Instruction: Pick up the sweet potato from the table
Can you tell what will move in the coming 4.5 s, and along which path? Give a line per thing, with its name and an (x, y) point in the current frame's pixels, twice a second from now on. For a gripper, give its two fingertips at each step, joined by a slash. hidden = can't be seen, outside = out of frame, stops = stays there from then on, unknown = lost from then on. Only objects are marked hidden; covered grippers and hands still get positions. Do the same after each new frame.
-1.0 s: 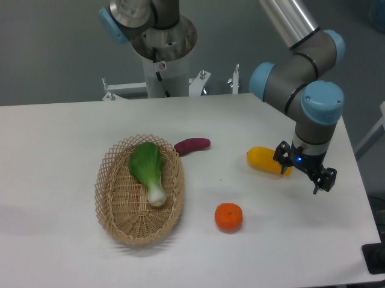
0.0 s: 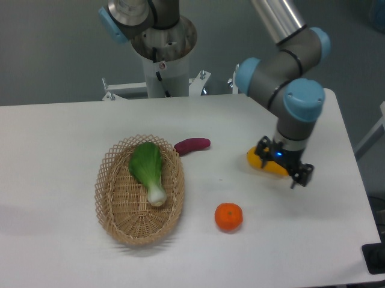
purple sweet potato: (192, 145) (192, 145) (192, 145) (192, 145) (192, 145) (193, 147) (204, 151) (231, 156) (259, 163) (287, 170)
gripper: (296, 185)/(268, 166) (254, 178)/(230, 157) (219, 167)/(200, 145) (205, 157)/(189, 134) (200, 154)/(184, 132) (195, 150)/(189, 141) (204, 152)/(200, 147) (238, 156)/(233, 151) (279, 166)/(273, 161) (298, 172)/(292, 168)

